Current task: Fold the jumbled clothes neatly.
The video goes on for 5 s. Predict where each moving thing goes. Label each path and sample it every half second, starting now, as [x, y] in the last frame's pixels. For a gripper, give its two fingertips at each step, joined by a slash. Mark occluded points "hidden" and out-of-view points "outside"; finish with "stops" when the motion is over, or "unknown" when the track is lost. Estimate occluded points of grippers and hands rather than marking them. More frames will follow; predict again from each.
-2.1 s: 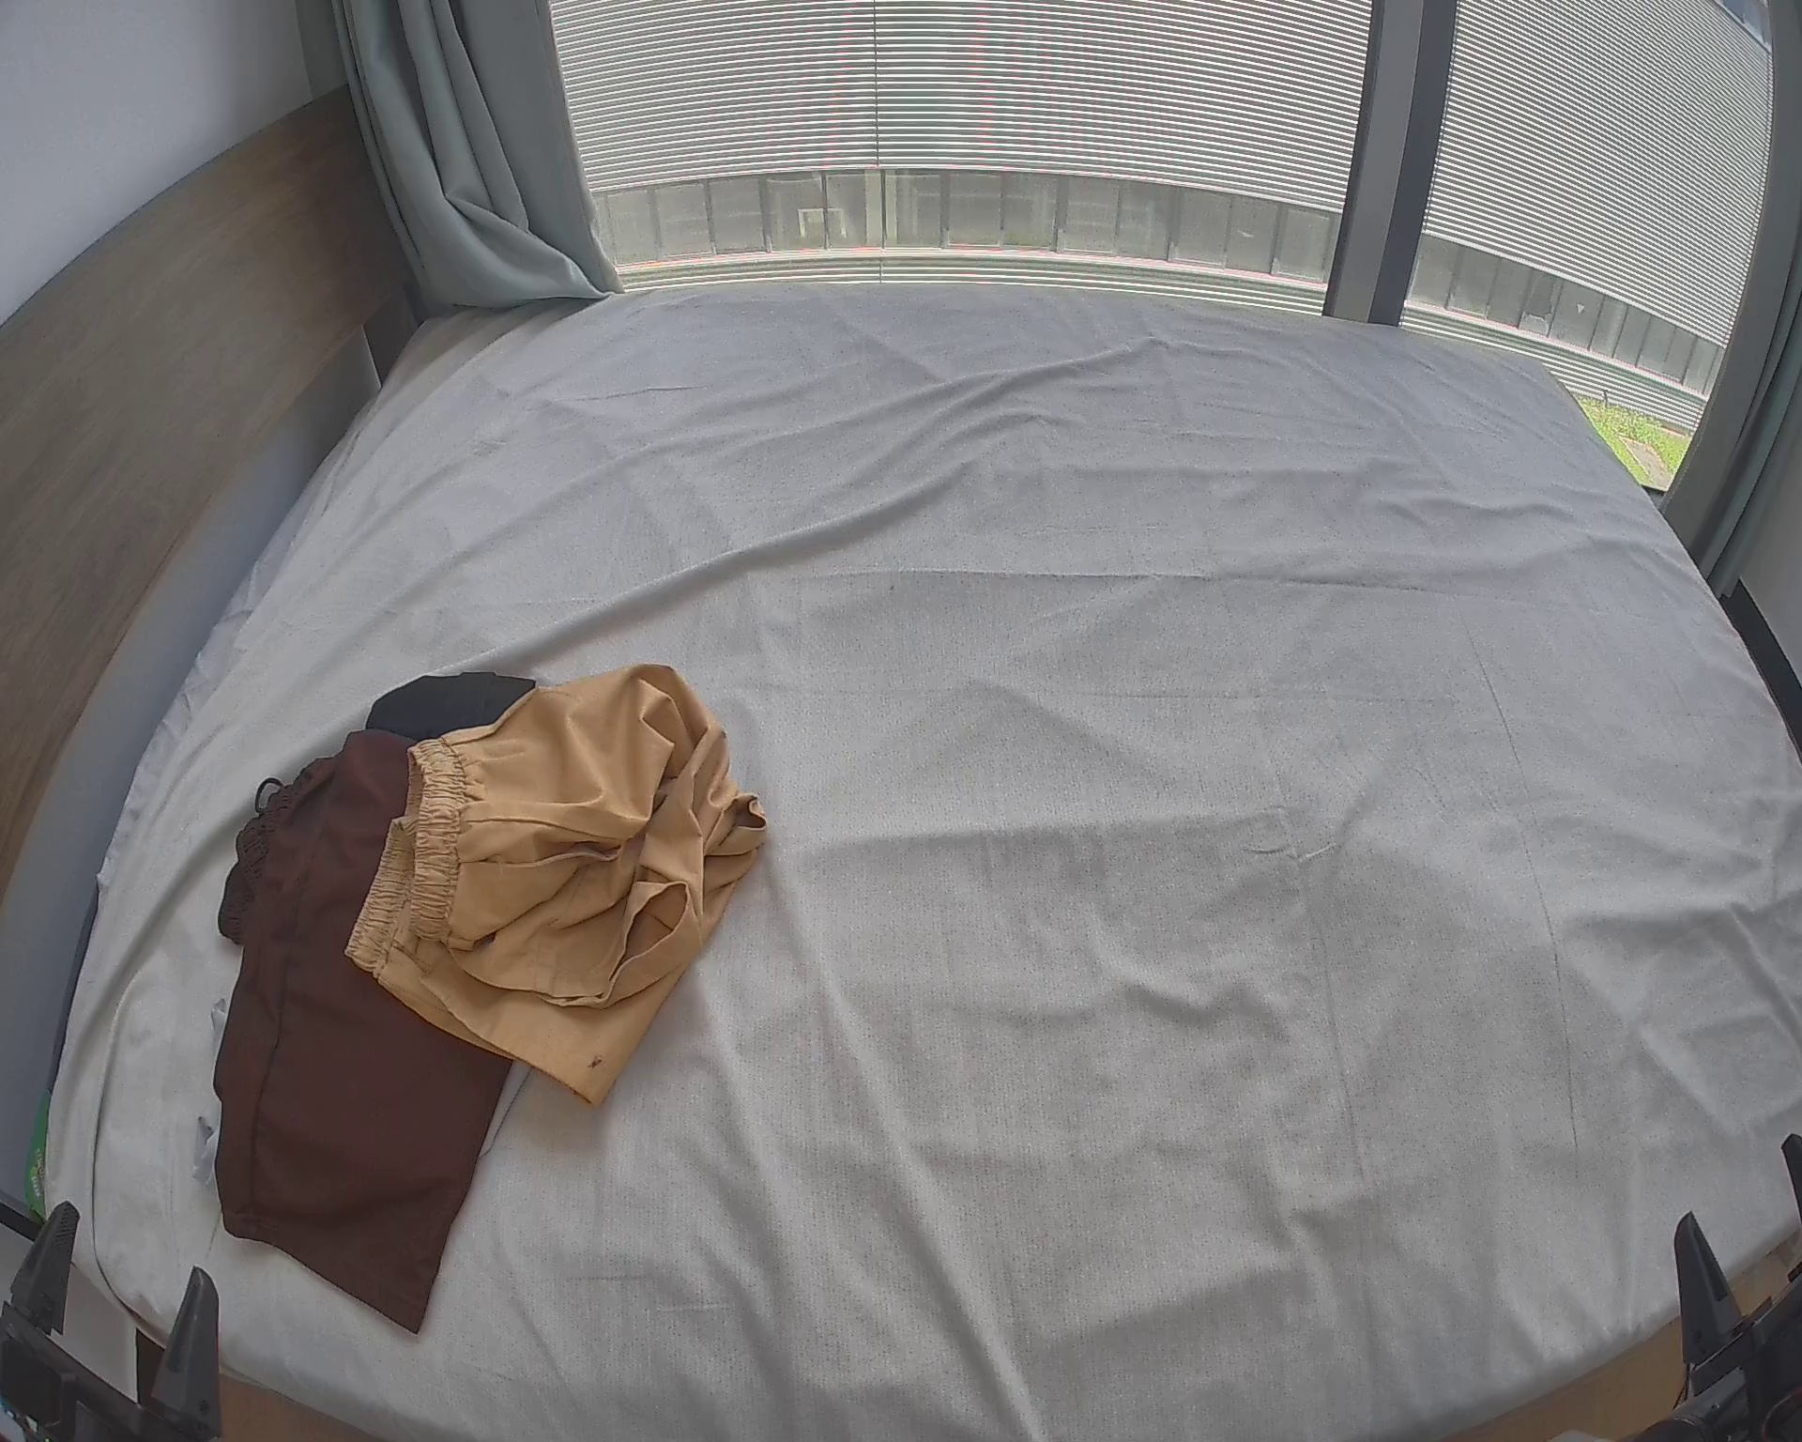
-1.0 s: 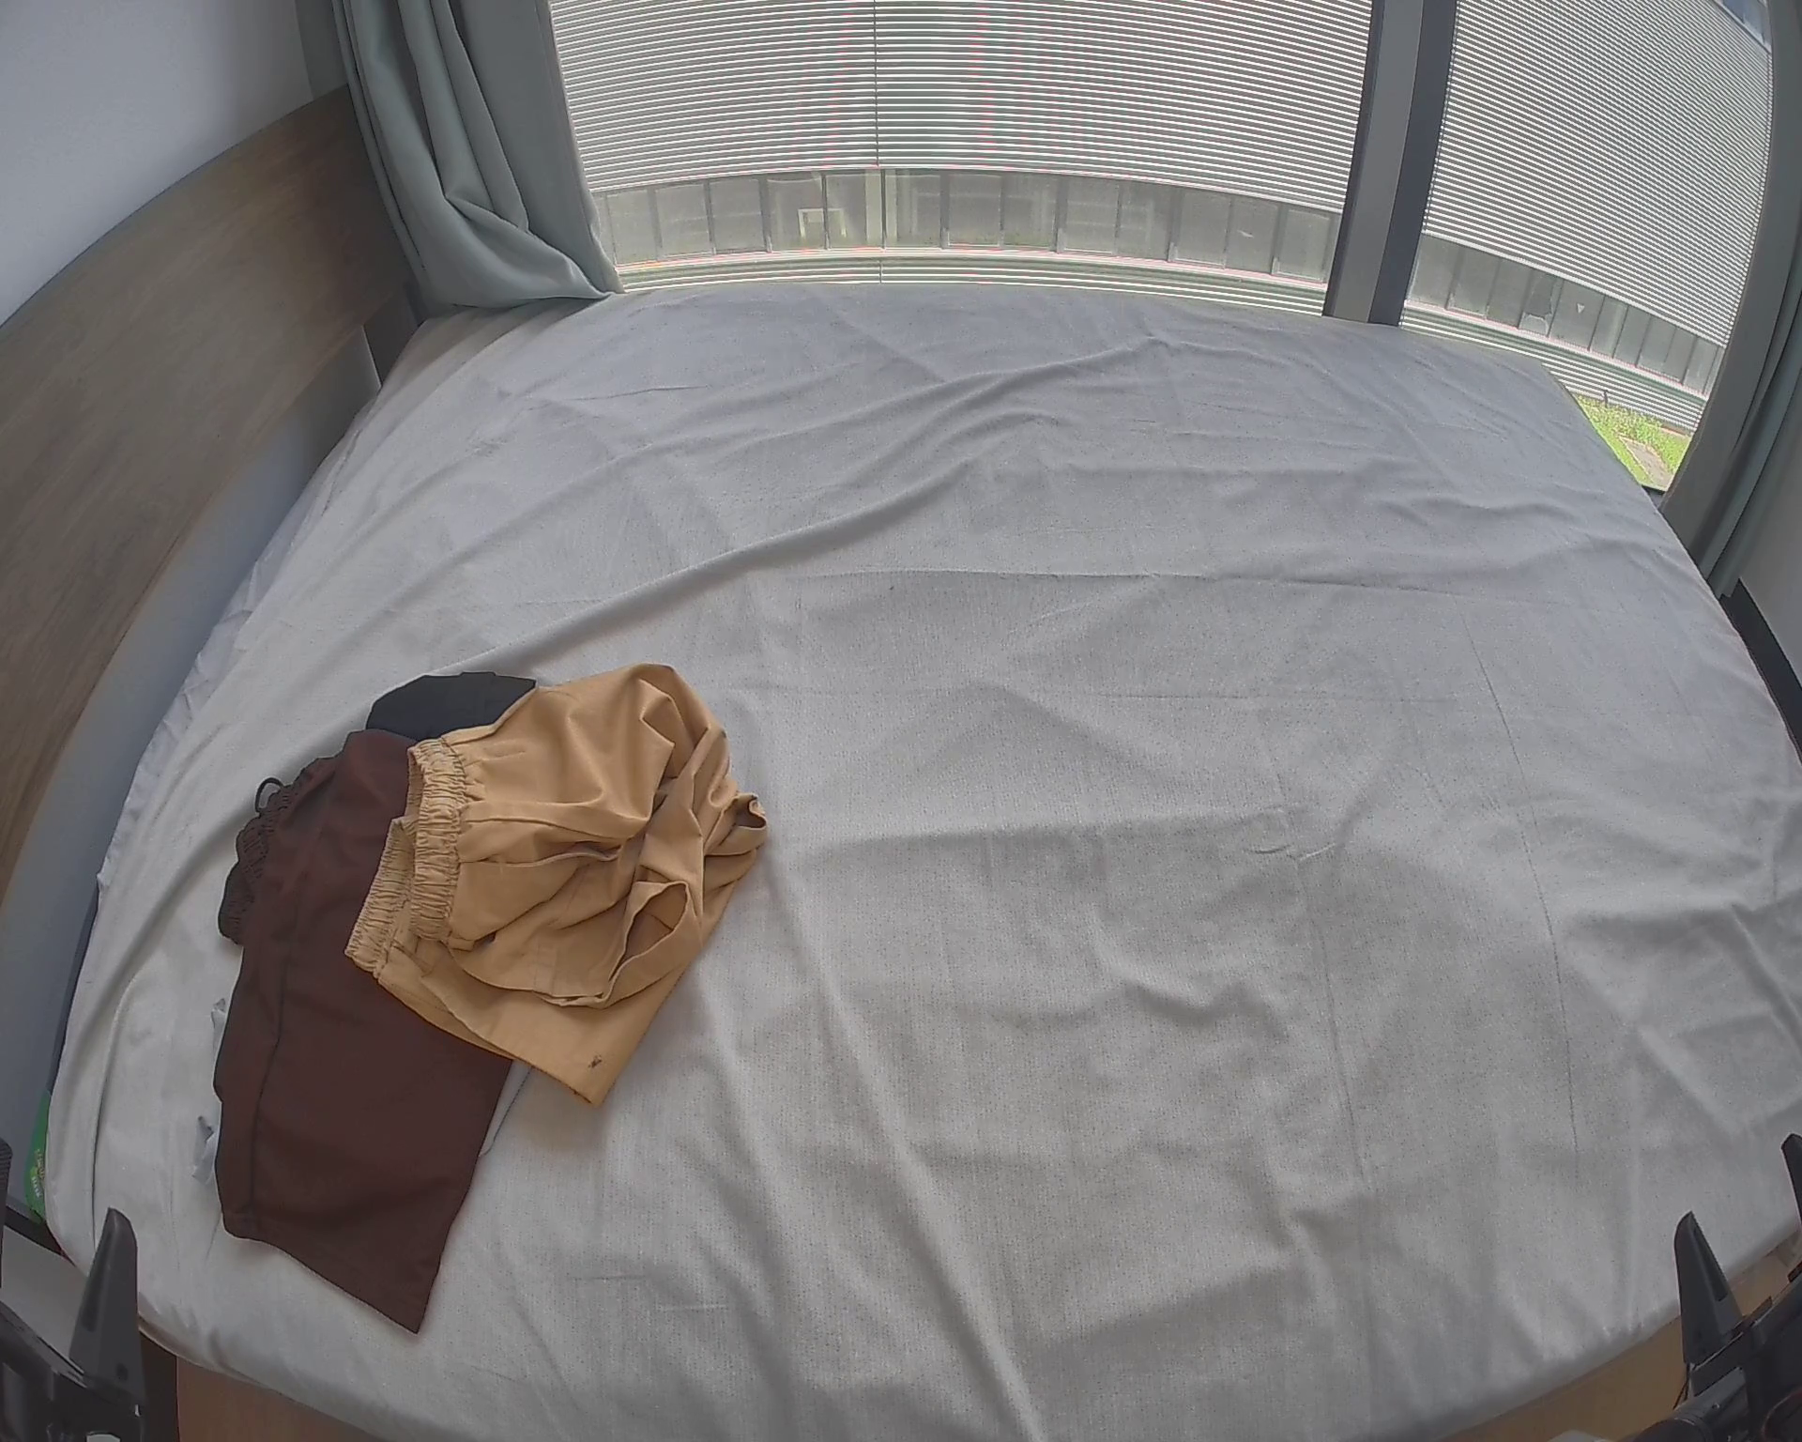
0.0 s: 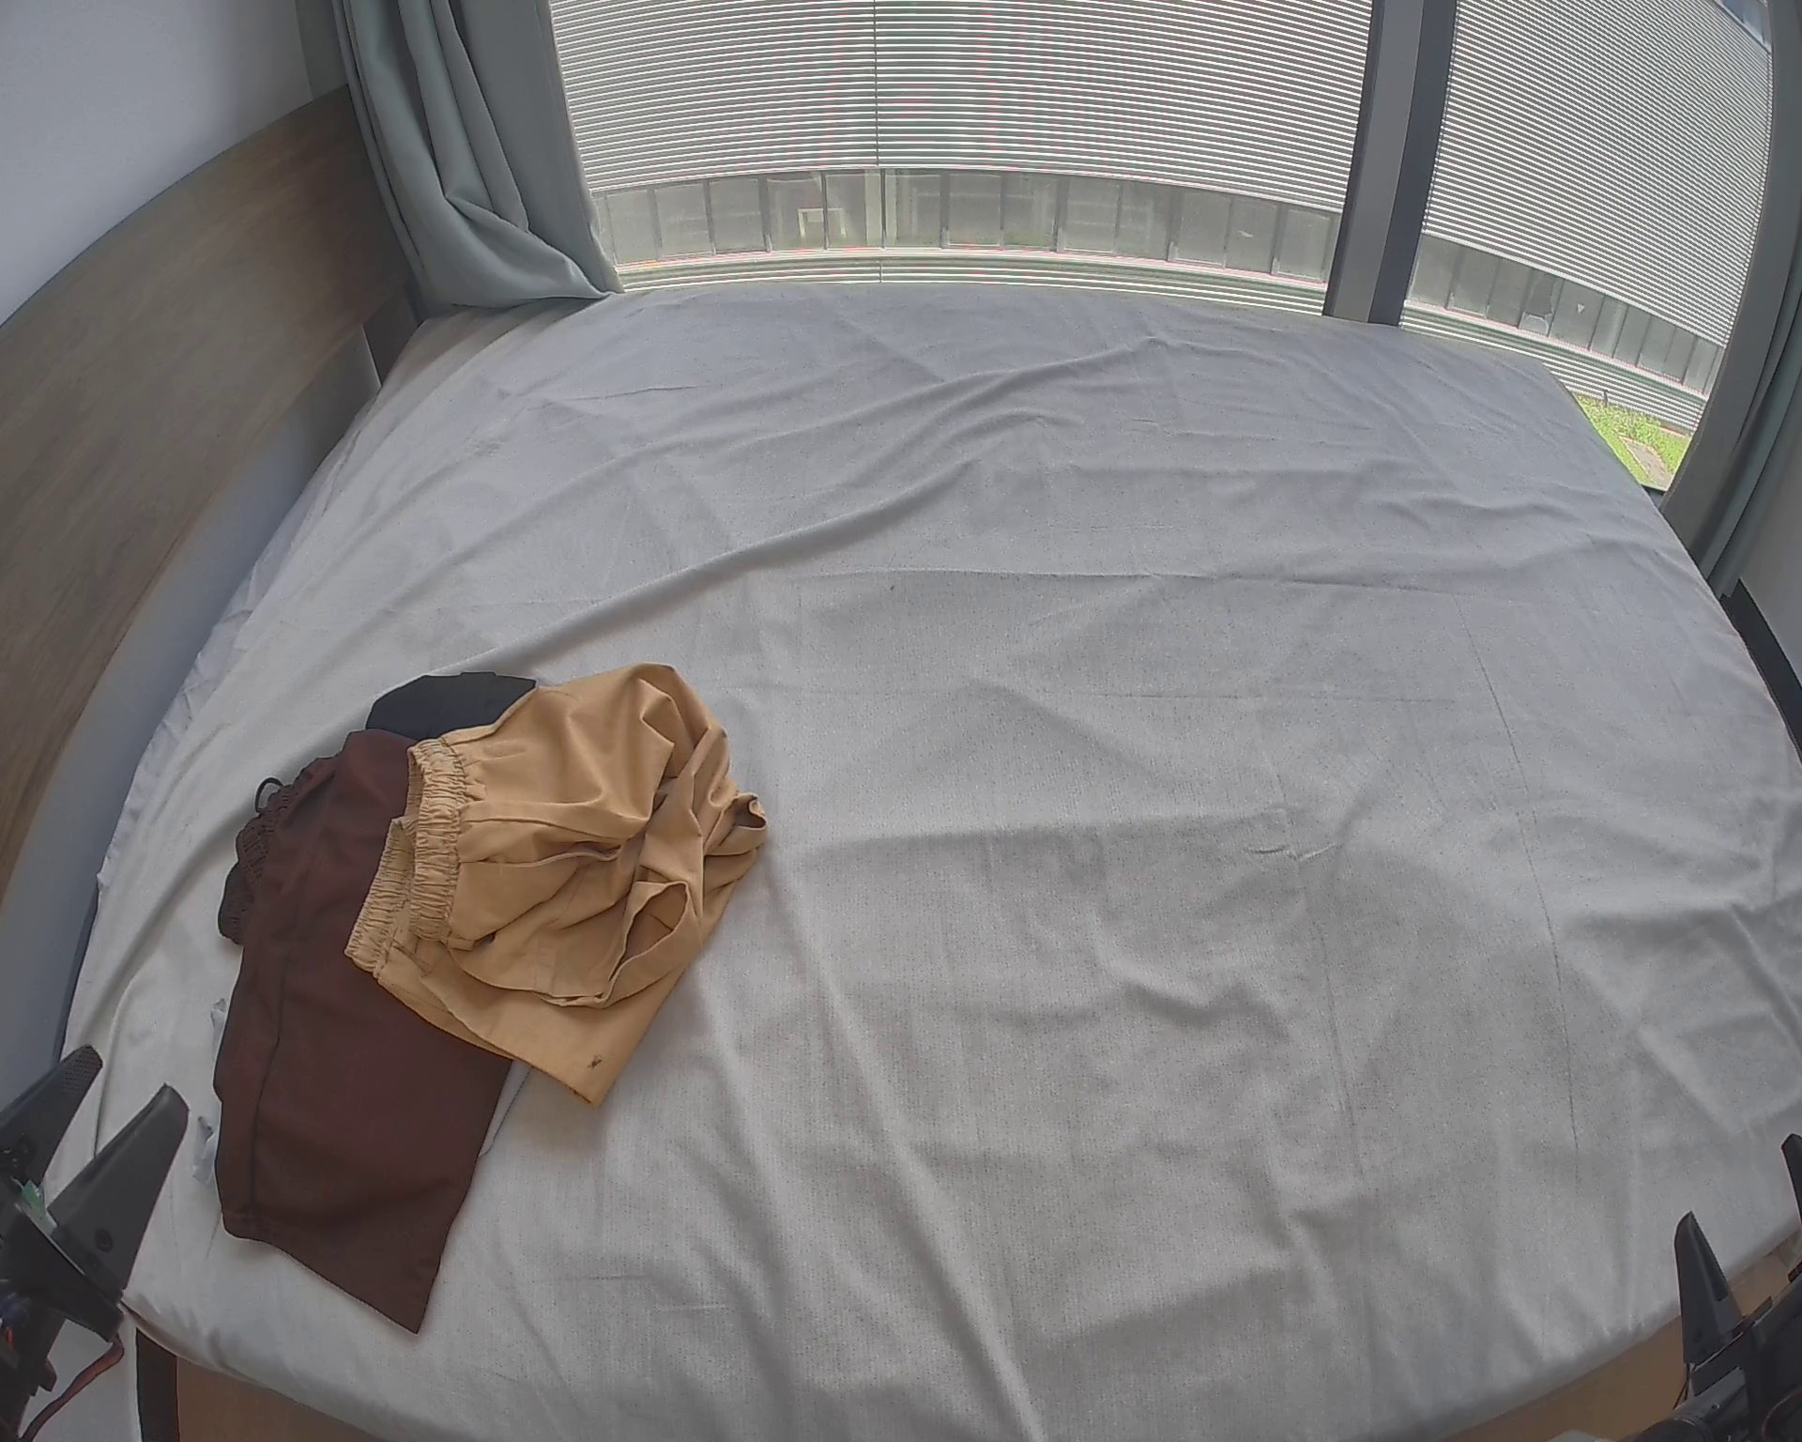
robot's left gripper: [97, 1056]/[176, 1100] [162, 1001]/[248, 1019] [223, 912]/[316, 913] [270, 911]/[358, 918] [287, 860]/[371, 854] [309, 846]/[387, 834] [357, 835]/[433, 823] [391, 834]/[470, 830] [433, 838]/[512, 837] [463, 846]/[543, 850] [486, 859]/[565, 865]

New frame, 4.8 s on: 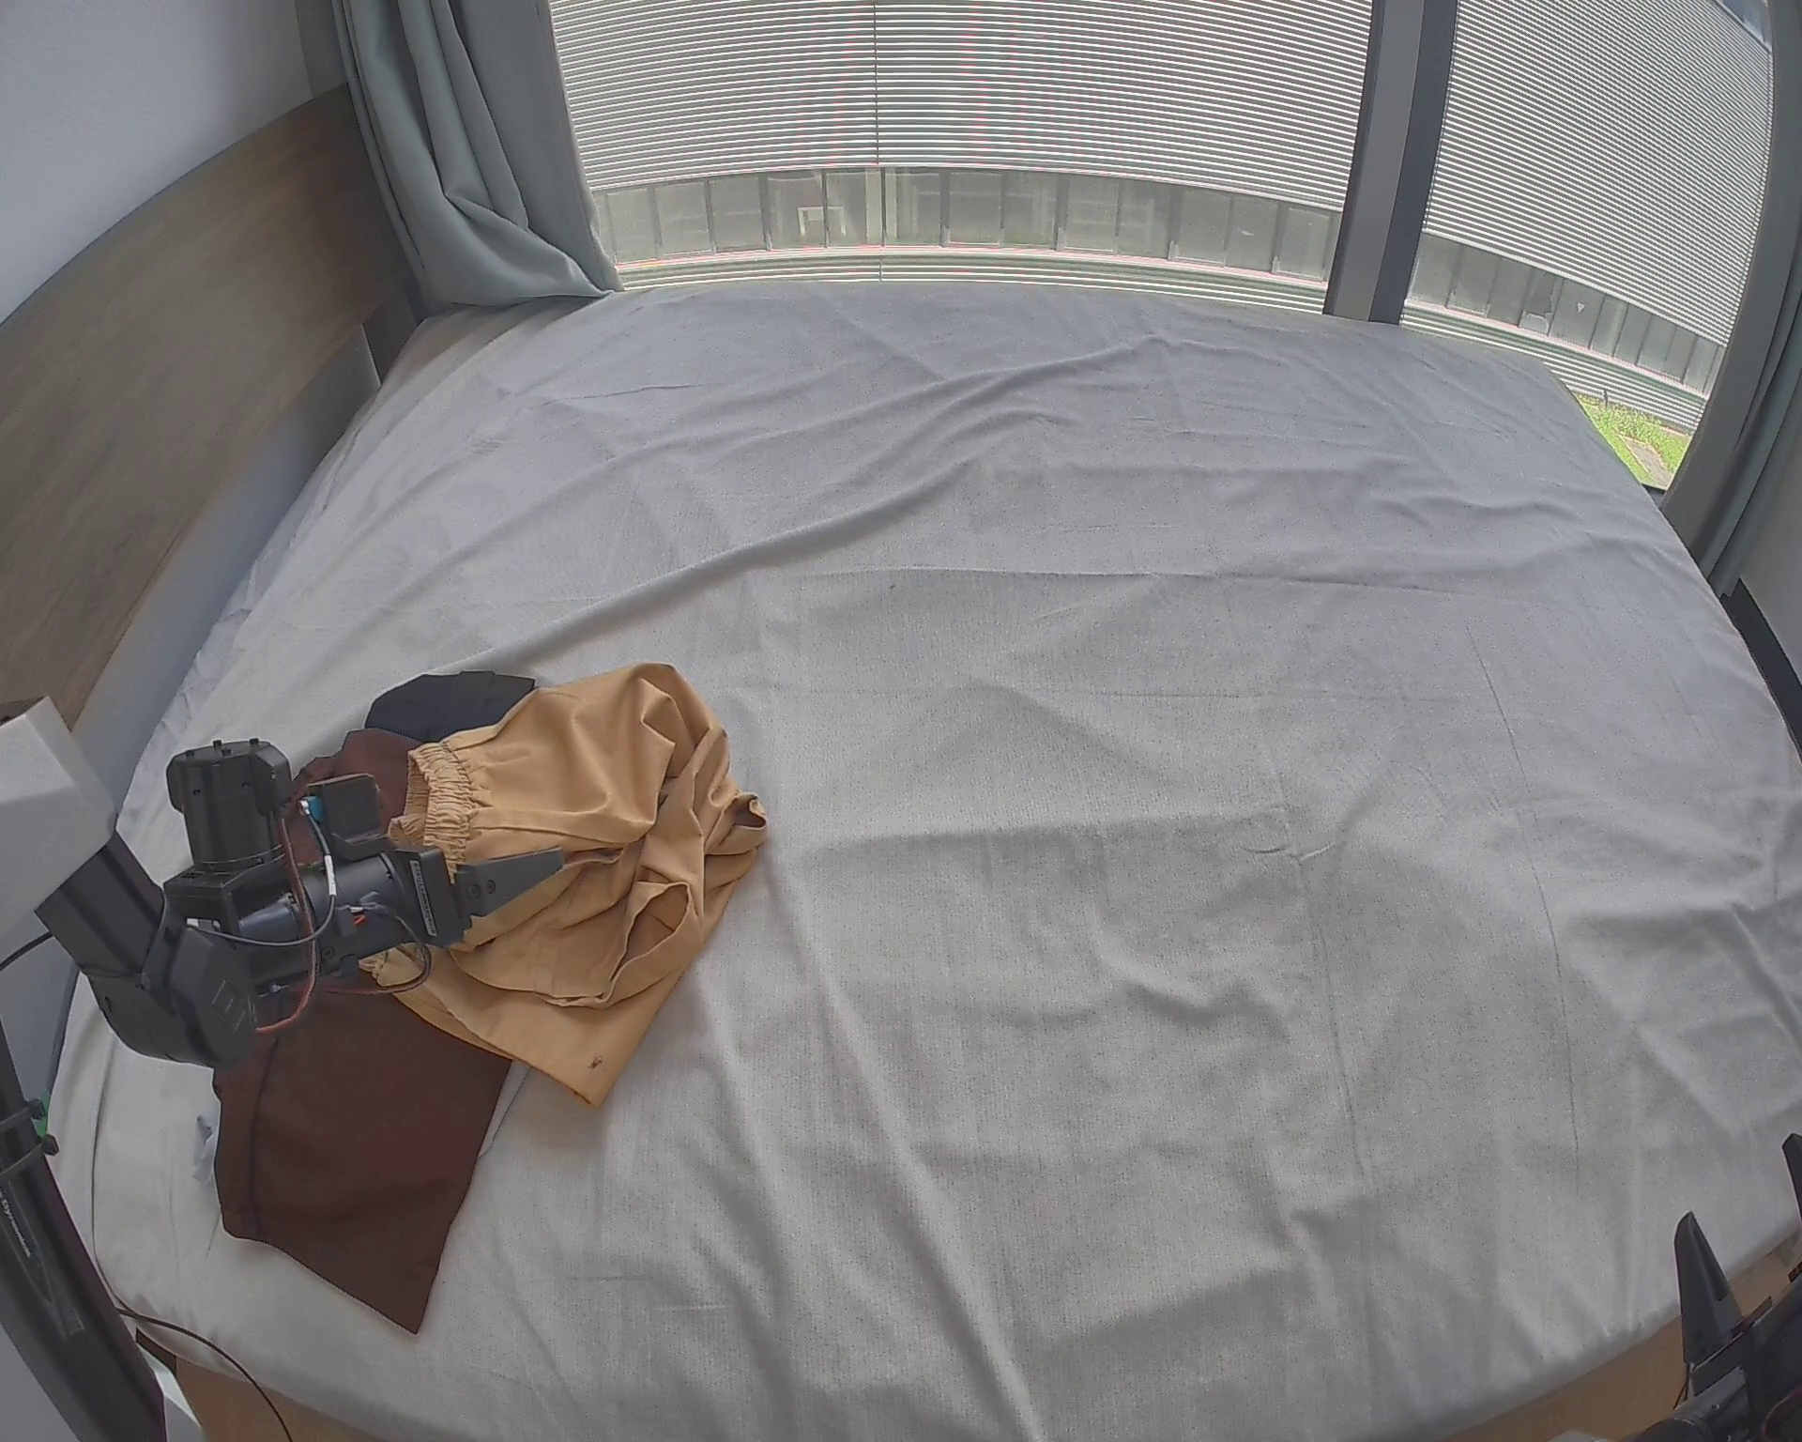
tan drawstring shorts: [566, 873] [568, 873] [569, 872] [571, 871] [573, 869] [578, 862] [588, 846] [607, 835] [645, 837] [725, 861] [836, 911]
robot's left gripper: [481, 855]/[560, 861] [518, 856]/[529, 857] [514, 834]/[519, 833] [499, 769]/[503, 768] [478, 739]/[482, 739] [490, 704]/[494, 702] [514, 602]/[517, 597] [554, 550]/[557, 543] [634, 542]/[637, 533] [772, 544]/[775, 535] [965, 613]/[970, 605]

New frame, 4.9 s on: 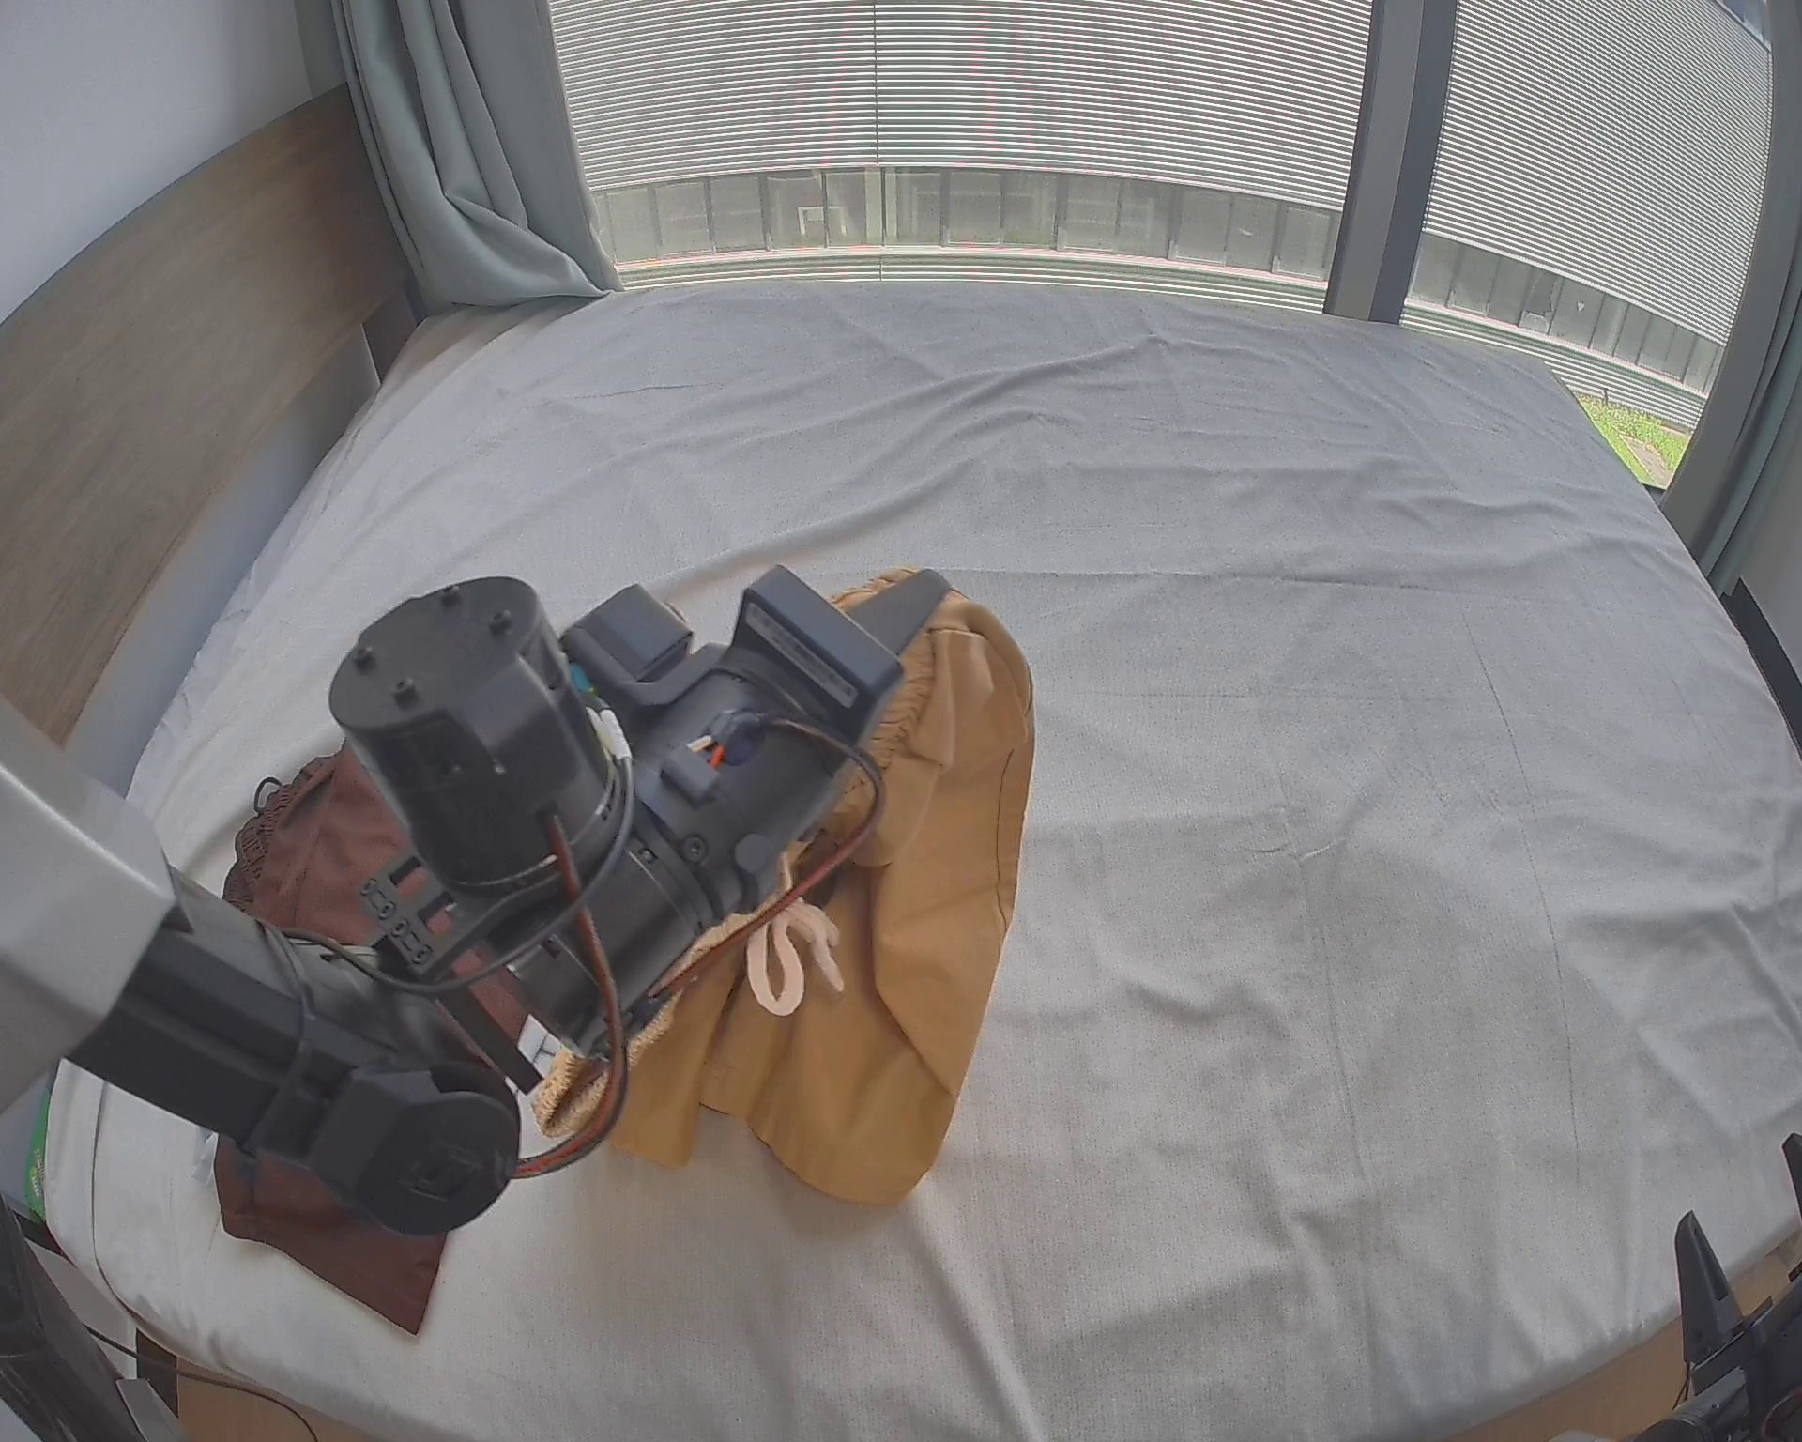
tan drawstring shorts: [811, 901] [935, 951] [1110, 981] [1257, 929] [1217, 912] [1121, 949] [1066, 974] [1031, 972] [990, 982] [969, 993] [963, 1000]
robot's left gripper: [932, 599]/[936, 590] [1135, 682]/[1141, 675] [1360, 710]/[1367, 703] [1523, 477]/[1529, 465] [1263, 533]/[1270, 522] [1037, 676]/[1043, 669] [891, 715]/[896, 709] [756, 742]/[760, 736] [664, 768]/[667, 763] [601, 806]/[605, 802] [612, 824]/[617, 822]

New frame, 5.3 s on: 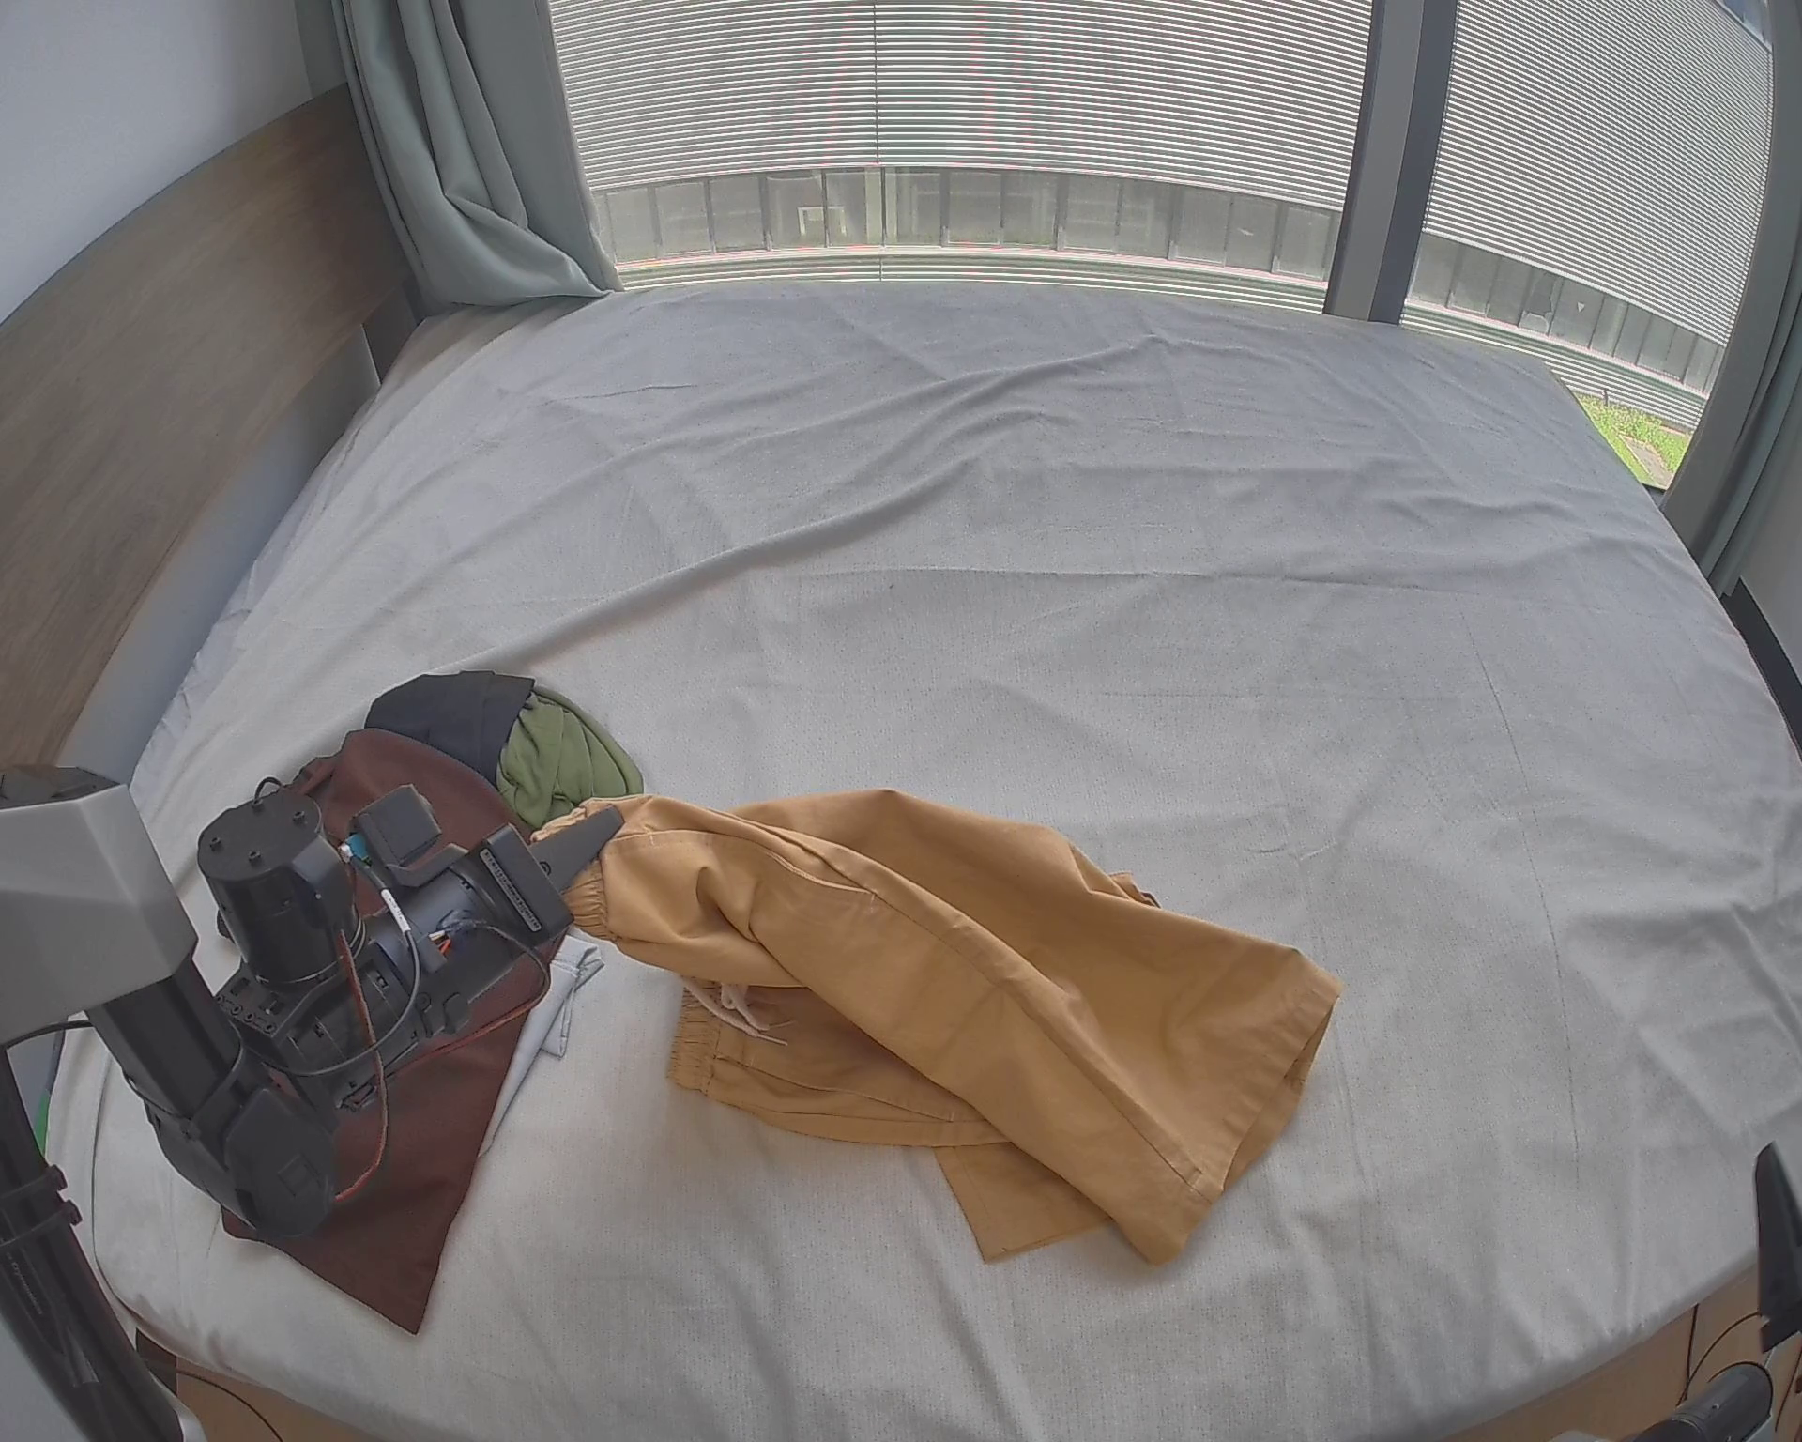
robot's right gripper: [1764, 1151]/outside [1741, 1054]/outside [1600, 1138]/[1662, 1039] [1507, 1162]/[1562, 1063] [1424, 1114]/[1485, 1059] [1354, 1129]/[1420, 1092] [1298, 1148]/[1367, 1122] [1235, 1157]/[1306, 1133] [1186, 1184]/[1257, 1164] [1149, 1202]/[1220, 1196] [1123, 1179]/[1194, 1176]

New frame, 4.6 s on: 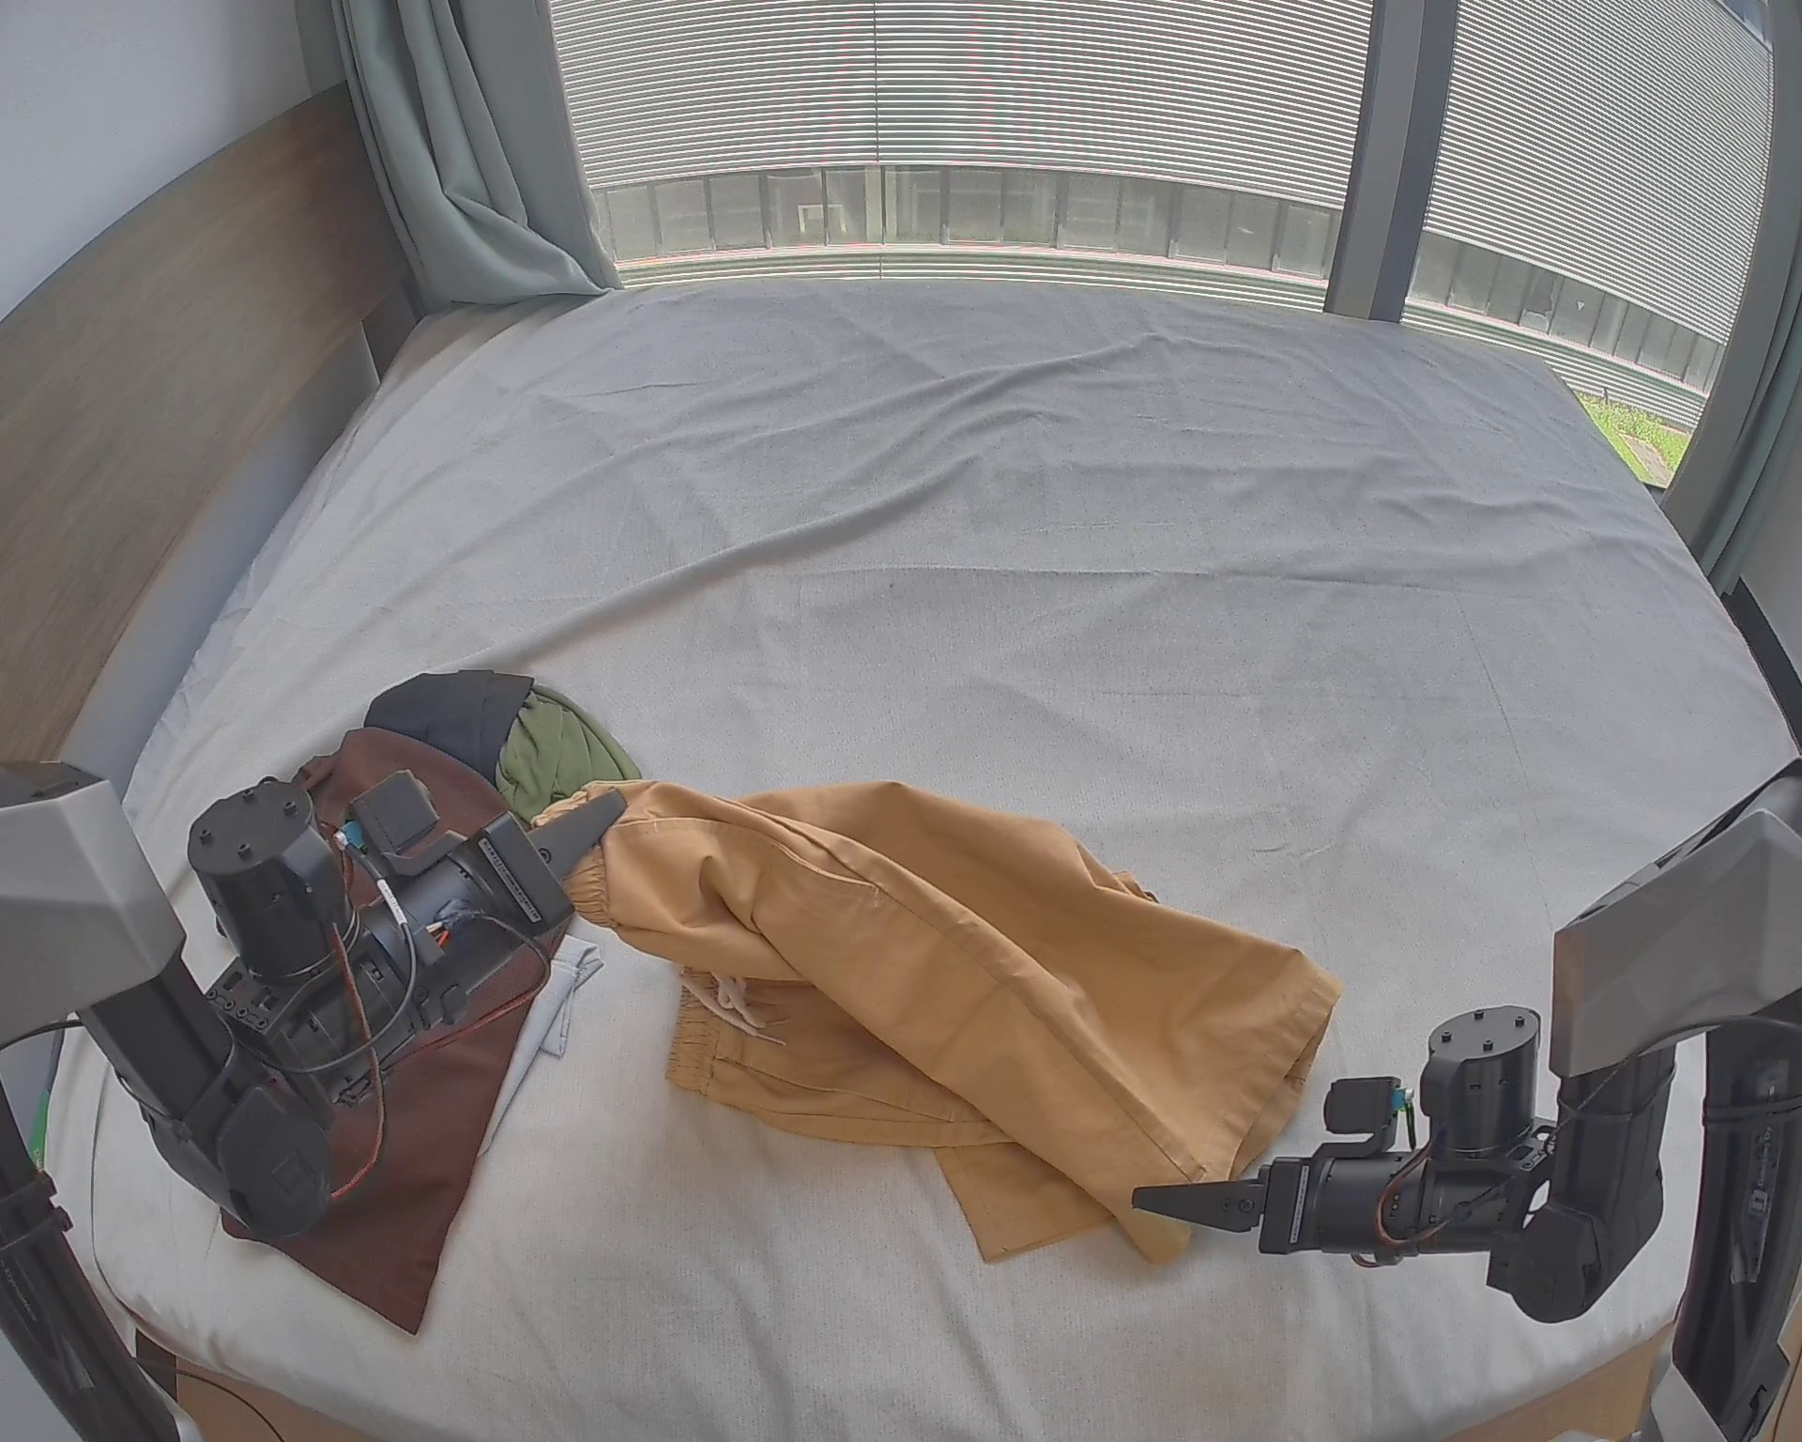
tan drawstring shorts: [963, 997] [965, 995] [966, 994] [966, 994] [966, 994] [962, 1000] [957, 1008] [957, 1008] [957, 1007] [950, 992] [934, 959]
robot's left gripper: [614, 808]/[619, 805] [614, 805]/[619, 803] [610, 799]/[615, 796] [605, 794]/[609, 791] [602, 814]/[607, 811] [615, 848]/[619, 845] [615, 847]/[620, 844] [617, 844]/[621, 841] [615, 839]/[619, 836] [614, 831]/[618, 828] [598, 765]/[603, 762]
robot's right gripper: [1138, 1193]/[1209, 1190] [1126, 1165]/[1196, 1163] [1148, 1109]/[1212, 1108] [1213, 1064]/[1215, 1064] [1299, 892]/[1301, 893] [1289, 914]/[1292, 917] [1222, 926]/[1272, 962] [1184, 926]/[1236, 958] [1209, 946]/[1212, 948] [1211, 942]/[1213, 944] [1214, 889]/[1216, 890]

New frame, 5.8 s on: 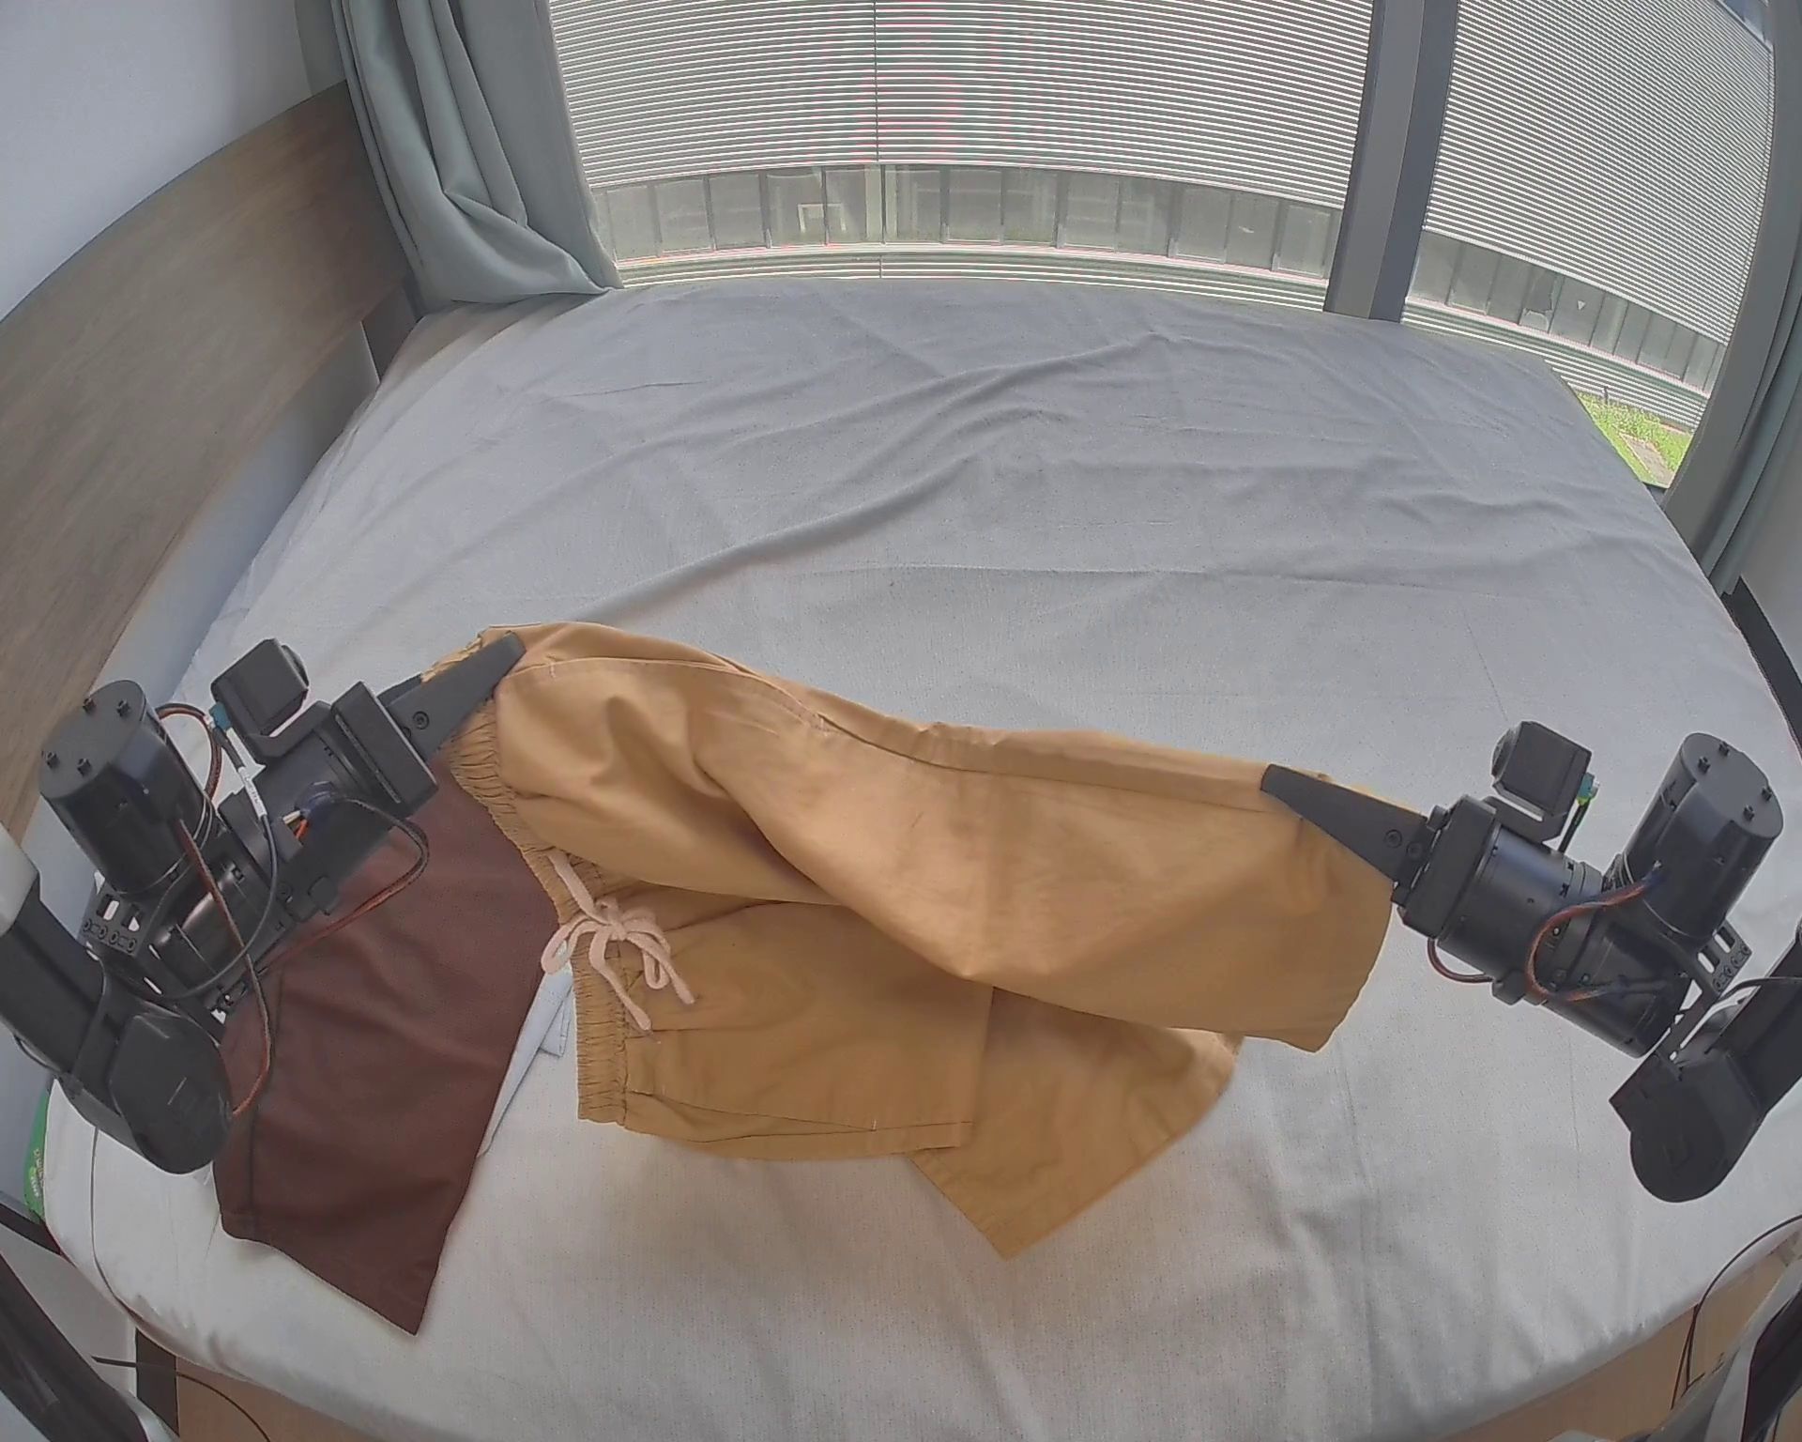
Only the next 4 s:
tan drawstring shorts: [907, 907] [915, 891] [918, 883] [918, 879] [918, 870] [918, 860] stops
robot's left gripper: [511, 653]/[515, 650] [496, 659]/[500, 657] [486, 665]/[490, 663] [478, 668]/[481, 665] [479, 670]/[483, 668] [508, 651]/[512, 648] [532, 615]/[535, 613] [561, 615]/[565, 612] [579, 601]/[583, 599]
robot's right gripper: [1271, 772]/[1272, 773] [1310, 717]/[1311, 718] [1346, 686]/[1347, 688] [1374, 666]/[1375, 668] [1373, 666]/[1374, 668] [1351, 620]/[1352, 622] [1327, 601]/[1329, 602] [1306, 607]/[1308, 609] [1283, 590]/[1285, 592]

